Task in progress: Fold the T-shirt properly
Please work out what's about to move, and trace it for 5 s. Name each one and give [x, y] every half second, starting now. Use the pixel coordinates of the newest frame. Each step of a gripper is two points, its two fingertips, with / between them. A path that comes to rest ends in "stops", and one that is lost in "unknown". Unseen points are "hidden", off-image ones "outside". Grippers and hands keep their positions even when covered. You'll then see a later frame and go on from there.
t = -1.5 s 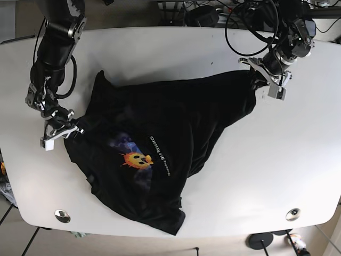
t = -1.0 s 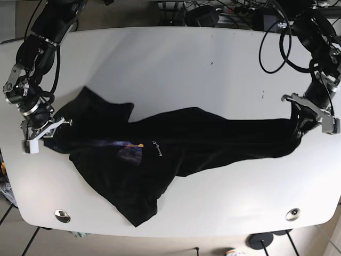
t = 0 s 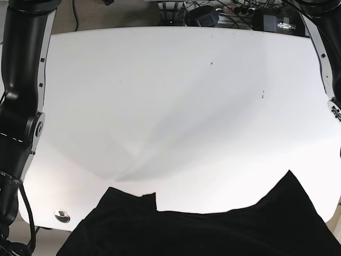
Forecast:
black printed T-shirt: [202, 237] [183, 187] [163, 136] [164, 126] [166, 117] [168, 109] [168, 109] [168, 109] [168, 109] [168, 109] [173, 122]
robot's left gripper: outside [324, 200]/[324, 200] [305, 102]/[305, 101] [304, 74]/[304, 74] [315, 92]/[301, 92] [311, 132]/[296, 132] [312, 134]/[297, 134] [306, 133]/[293, 134] [286, 147]/[270, 151] [257, 147]/[247, 150] [267, 152]/[267, 152]
robot's right gripper: outside [58, 208]/[56, 208] [67, 110]/[65, 110] [73, 77]/[72, 77] [68, 98]/[42, 96] [73, 150]/[50, 145] [77, 158]/[57, 151] [89, 158]/[69, 151] [80, 152]/[79, 152] [81, 152]/[80, 152] [86, 161]/[85, 161]

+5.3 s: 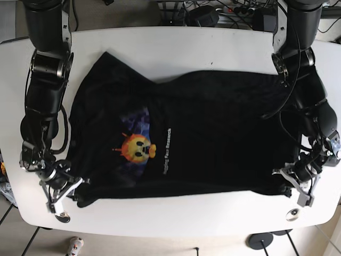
black printed T-shirt: [178, 134] [189, 243] [185, 197] [181, 150] [179, 122] [179, 121] [180, 119] [181, 118] [186, 103] [191, 92] [191, 91]
robot's left gripper: [280, 188]/[279, 188] outside [292, 161]/[291, 161] [288, 102]/[287, 102] [310, 81]/[291, 78] [324, 75]/[308, 73] [308, 72]/[291, 70] [297, 75]/[294, 75] [309, 62]/[308, 61] [328, 59]/[313, 57] outside/[328, 85]
robot's right gripper: [82, 195]/[80, 195] outside [74, 169]/[73, 169] [79, 102]/[77, 103] [89, 76]/[61, 80] [81, 72]/[54, 77] [93, 62]/[79, 64] [88, 63]/[86, 63] [80, 50]/[77, 50] [84, 46]/[58, 51] [83, 88]/[57, 94]

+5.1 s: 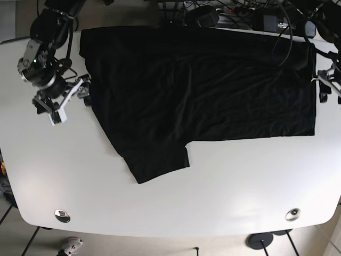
black printed T-shirt: [191, 91] [191, 91] [191, 91] [191, 91] [191, 91] [192, 91] [192, 91] [192, 91] [193, 92] [195, 90] [194, 74]
robot's left gripper: [339, 106]/[323, 104] [320, 135]/[304, 133] [320, 133]/[305, 131] [319, 133]/[304, 131] [319, 133]/[304, 131] [319, 131]/[305, 130] [323, 133]/[307, 138] [318, 125]/[303, 129] [295, 132]/[294, 132] [311, 142]/[310, 142] [317, 101]/[316, 101]
robot's right gripper: [90, 106]/[63, 114] [115, 159]/[92, 163] [146, 149]/[124, 154] [136, 155]/[112, 160] [133, 154]/[110, 157] [148, 150]/[131, 153] [139, 148]/[138, 148] [137, 148]/[136, 148] [136, 149]/[135, 149] [118, 163]/[117, 163] [102, 104]/[101, 104]

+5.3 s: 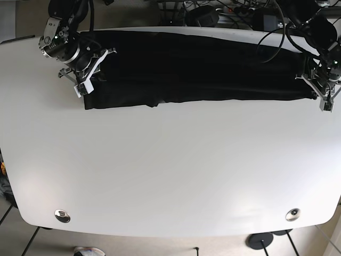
black printed T-shirt: [192, 69] [192, 64] [192, 63] [184, 89] [180, 107] [182, 108] [185, 107] [184, 107] [174, 108] [159, 107] [159, 107]
robot's left gripper: [316, 96]/[315, 96] [319, 79]/[311, 77] [307, 84]/[294, 80] [294, 97]/[290, 96] [284, 109]/[279, 108] [317, 108]/[301, 112] [311, 105]/[298, 110] [290, 108]/[289, 108] [261, 120]/[259, 119] [208, 118]/[206, 117] [183, 126]/[172, 118]
robot's right gripper: [102, 80]/[101, 80] [108, 60]/[92, 65] [129, 77]/[116, 81] [111, 97]/[106, 98] [89, 125]/[84, 125] [90, 125]/[86, 125] [97, 123]/[92, 124] stops

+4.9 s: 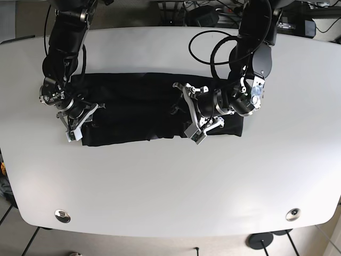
black printed T-shirt: [159, 107] [157, 107] [157, 107] [157, 108] [157, 111] [157, 113] [158, 111] [159, 109] [161, 109] [164, 109] [168, 107]
robot's left gripper: [181, 122]/[171, 113] [237, 133]/[230, 131] [229, 116]/[229, 116] [230, 116]/[229, 116] [227, 116]/[227, 116] [190, 116]/[190, 116] [178, 111]/[177, 111] [189, 119]/[189, 119] [245, 121]/[245, 121] [252, 117]/[252, 117] [226, 123]/[222, 120]
robot's right gripper: [98, 123]/[93, 124] [94, 139]/[70, 140] [77, 113]/[63, 105] [109, 121]/[92, 115] [96, 116]/[94, 116] [136, 136]/[133, 137] [172, 129]/[170, 129] [179, 127]/[151, 138] [152, 116]/[128, 125] [209, 99]/[192, 109] [158, 130]/[140, 134]

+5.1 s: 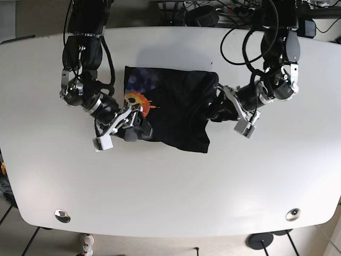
black printed T-shirt: [169, 107] [168, 107] [169, 114] [170, 122] [170, 125] [191, 124] [224, 122] [303, 105] [340, 90] stops
robot's left gripper: [213, 121]/[209, 118] [194, 92]/[190, 90] [205, 104]/[205, 104] [205, 141]/[205, 141] [207, 171]/[203, 170] [175, 146]/[155, 139] [213, 125]/[196, 117] [315, 107]/[300, 100] outside/[335, 92] [292, 131]/[275, 123] [239, 55]/[219, 49]
robot's right gripper: [148, 136]/[135, 139] [121, 136]/[117, 136] [122, 134]/[118, 134] [127, 104]/[123, 105] [129, 96]/[125, 98] [109, 106]/[106, 107] [99, 115]/[96, 115] [102, 116]/[98, 117] [104, 113]/[100, 114] [107, 111]/[102, 114] [86, 58]/[81, 59]

